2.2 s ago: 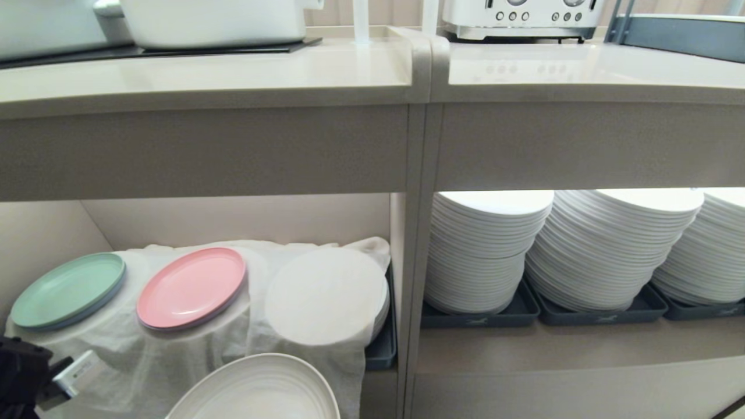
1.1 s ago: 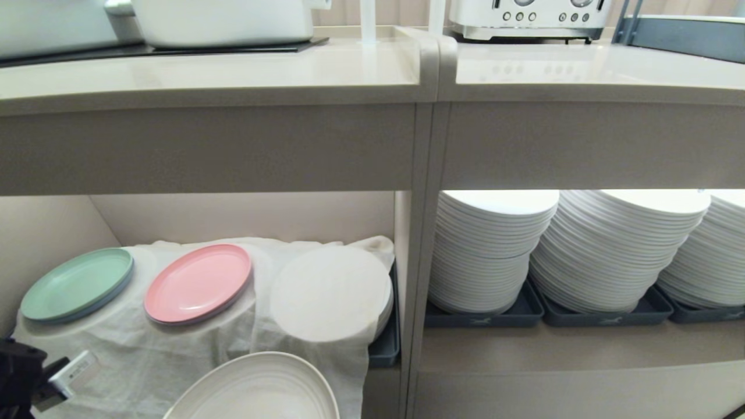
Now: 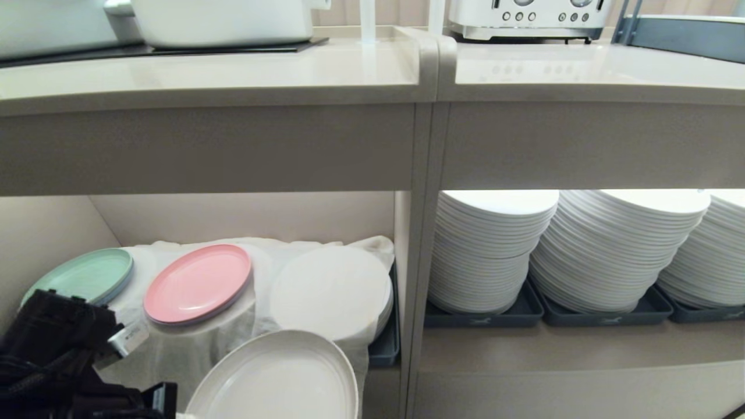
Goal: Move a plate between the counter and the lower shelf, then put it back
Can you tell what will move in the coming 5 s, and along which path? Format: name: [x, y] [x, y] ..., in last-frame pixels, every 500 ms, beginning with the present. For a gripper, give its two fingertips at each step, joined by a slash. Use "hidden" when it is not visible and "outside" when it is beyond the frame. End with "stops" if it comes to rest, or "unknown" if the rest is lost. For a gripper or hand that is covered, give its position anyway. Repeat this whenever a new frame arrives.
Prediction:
beige plate: [270, 402] [296, 363] [314, 329] [319, 312] [322, 304] [326, 292] [328, 291] [330, 288] [332, 283] stops
robot's left gripper: outside [232, 376]/[236, 374] [255, 344]/[259, 342] [267, 323]/[270, 321] [271, 321]/[274, 319] [278, 311]/[280, 309] [281, 312]/[283, 310] [286, 307]/[288, 305] stops

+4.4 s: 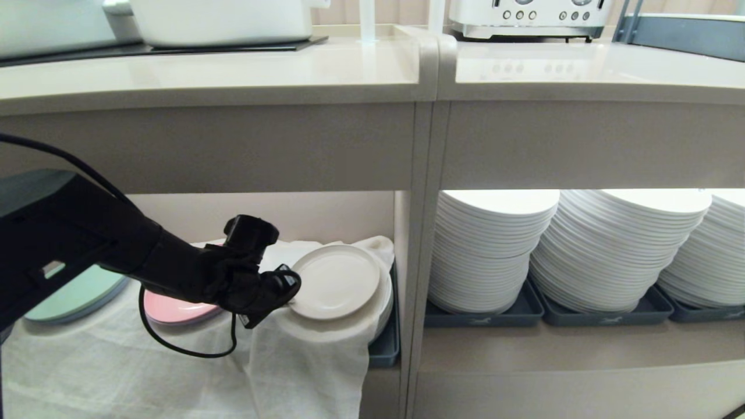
robot's left gripper: [290, 303]/[292, 301] [290, 304]/[293, 302] [283, 311]/[301, 295] [277, 316]/[307, 289] [278, 315]/[313, 284] [283, 311]/[321, 278] [278, 316]/[318, 282] [276, 313]/[318, 279] [282, 310]/[309, 288] [294, 300]/[295, 299] [291, 303]/[292, 302]

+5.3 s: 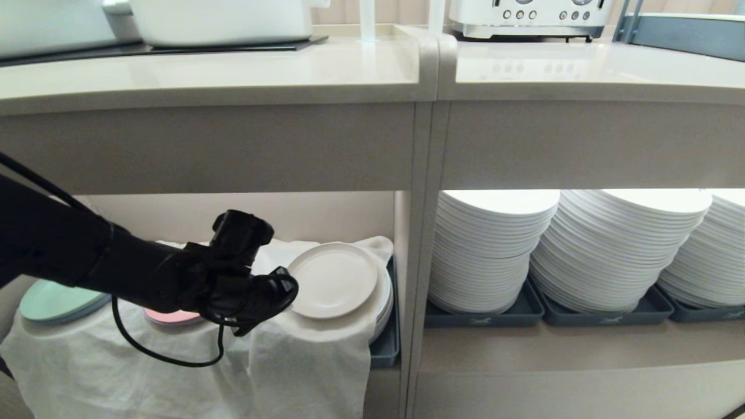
robot's left gripper: [288, 307]/[289, 306] [283, 309]/[284, 308] [272, 324]/[274, 323] [251, 353]/[252, 352] [216, 383]/[218, 382] [174, 387]/[176, 387] [134, 365]/[137, 365] [81, 392]/[84, 392] outside outside outside

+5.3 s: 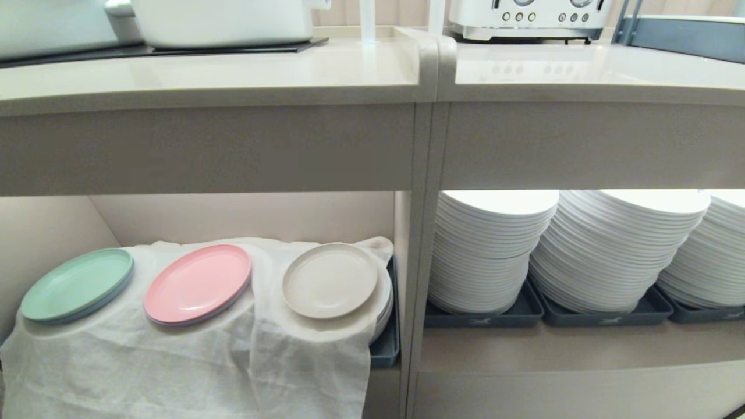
beige plate: [331, 280] [331, 280] [331, 280] [331, 281] [343, 283] [360, 284] stops
robot's left gripper: outside outside outside outside outside outside outside outside outside outside [181, 417]/[182, 418]

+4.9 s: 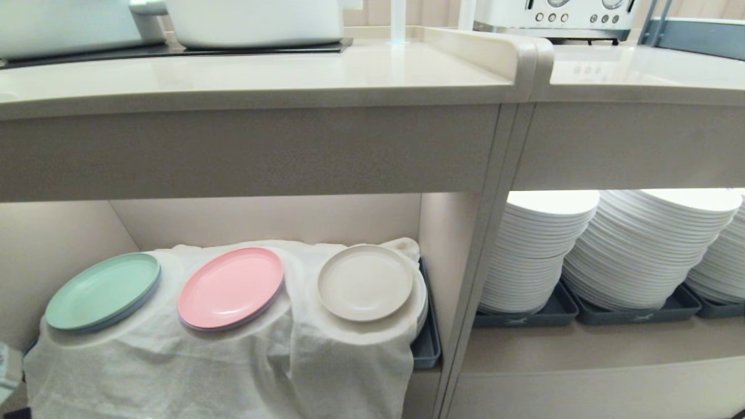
robot's left gripper: outside [231, 384]/[232, 385] [263, 376]/[264, 376] [305, 326]/[307, 326] [312, 325]/[314, 325] [328, 310]/[329, 310] [320, 313]/[322, 312] [316, 321]/[317, 320] [314, 319]/[328, 309] [307, 322]/[340, 300] [310, 313]/[350, 287]

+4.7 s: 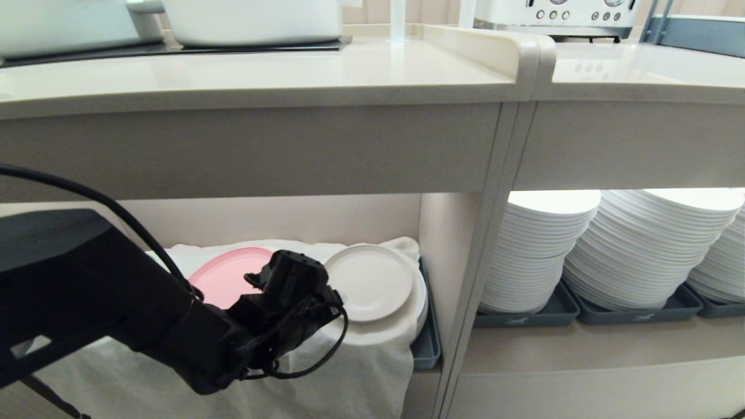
beige plate: [365, 283] [365, 283] [365, 283] [365, 283] [365, 283] [366, 283] [366, 283] [367, 283] [374, 284] [384, 286] [380, 291]
robot's left gripper: [308, 319]/[344, 295] [311, 313]/[351, 287] [314, 315]/[355, 288] [316, 315]/[357, 287] [319, 309]/[361, 281] [321, 309]/[362, 281] [323, 309]/[363, 281] [323, 310]/[364, 282] [332, 306]/[353, 292] [341, 300]/[343, 299] [335, 309]/[337, 308]

